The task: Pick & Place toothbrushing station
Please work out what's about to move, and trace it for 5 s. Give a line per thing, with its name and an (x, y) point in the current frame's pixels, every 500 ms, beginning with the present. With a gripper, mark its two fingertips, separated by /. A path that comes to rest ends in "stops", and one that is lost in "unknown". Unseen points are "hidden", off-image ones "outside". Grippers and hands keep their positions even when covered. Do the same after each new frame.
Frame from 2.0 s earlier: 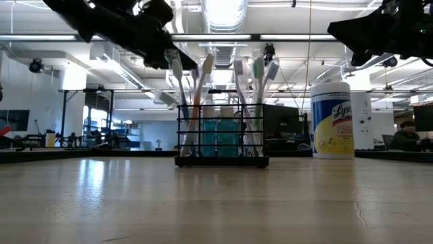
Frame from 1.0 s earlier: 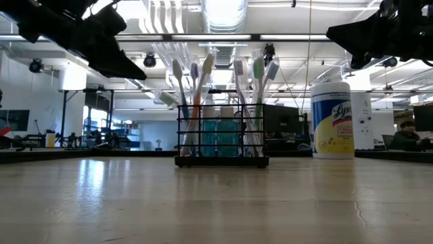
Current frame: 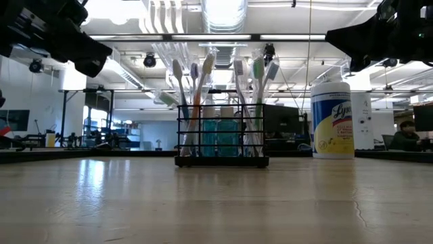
robot's left gripper: (106, 45)/(106, 45) (99, 50)/(99, 50) (102, 56)/(102, 56) (94, 52)/(94, 52) (96, 62)/(95, 62) stops
robot's right gripper: (326, 34)/(325, 37) (325, 43)/(324, 46) (325, 47)/(323, 49) (325, 47)/(323, 49) (324, 47)/(323, 49) (324, 48)/(323, 50) (324, 50)/(323, 52) stops

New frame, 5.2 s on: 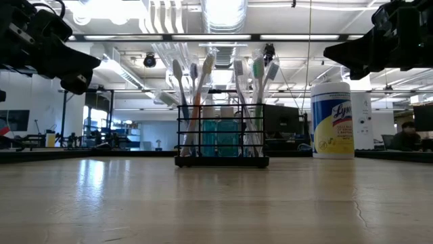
robot's left gripper: (94, 64)/(94, 64) (87, 33)/(87, 33) (60, 65)/(55, 62) (48, 99)/(7, 84) outside outside outside outside outside outside outside
robot's right gripper: (324, 51)/(323, 53) (325, 45)/(323, 47) (333, 16)/(331, 19) (333, 14)/(331, 17) (332, 18)/(330, 21) (329, 25)/(327, 28) (327, 28)/(325, 31) (327, 28)/(325, 32) (323, 40)/(321, 43) stops

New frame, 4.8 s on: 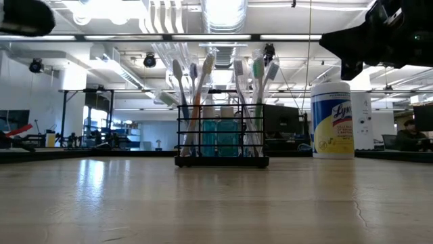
blue toothbrush in clear wrapper: (1, 12) (19, 37) (47, 15) (79, 7) hidden (169, 2) (166, 1) stops
robot's left gripper: outside outside (62, 8)/(62, 8) outside outside outside (168, 0)/(168, 0) outside outside outside (163, 7)/(163, 7)
robot's right gripper: (320, 37)/(319, 40) (320, 45)/(317, 48) (312, 37)/(310, 41) (284, 25)/(280, 31) outside/(258, 8) outside outside outside outside outside outside

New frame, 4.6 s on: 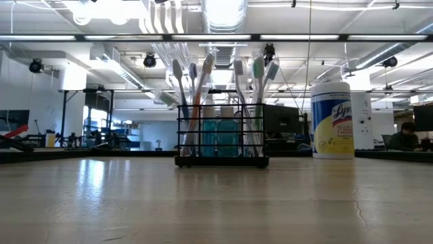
blue toothbrush in clear wrapper: (161, 1) (165, 1) (169, 1) (181, 1) (193, 2) (197, 5) (198, 6) (199, 4) (201, 7) (209, 7) (205, 13)
robot's left gripper: outside (162, 8)/(162, 8) (162, 3)/(162, 3) outside (165, 2)/(165, 2) outside outside outside stops
robot's right gripper: outside outside outside outside/(203, 13) outside/(196, 3) outside (201, 1)/(201, 1) outside outside/(202, 15) outside/(193, 5) (188, 4)/(189, 5)

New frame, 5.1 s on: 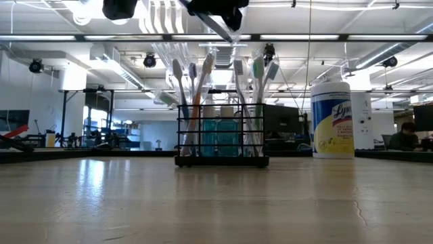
blue toothbrush in clear wrapper: (203, 15) (229, 7) hidden (327, 2) (344, 11) (338, 9) (333, 8) (319, 8) (291, 9) hidden hidden
robot's left gripper: outside outside outside outside outside (100, 2)/(98, 1) (104, 6)/(103, 5) (107, 21)/(106, 20) (108, 15)/(107, 14) outside outside
robot's right gripper: (189, 5)/(189, 6) (196, 11)/(196, 11) outside outside outside (350, 12)/(349, 12) outside outside outside outside outside

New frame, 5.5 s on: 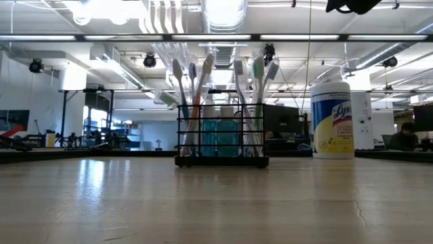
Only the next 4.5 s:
blue toothbrush in clear wrapper: hidden hidden hidden hidden (233, 1) (261, 11) (289, 21) (291, 39) (276, 63) (261, 87)
robot's left gripper: outside outside outside outside outside outside outside (105, 31)/(105, 30) (105, 34)/(105, 33) (105, 35)/(105, 34)
robot's right gripper: outside outside outside outside outside outside outside (277, 4)/(277, 5) (251, 30)/(251, 30) (244, 56)/(244, 56)

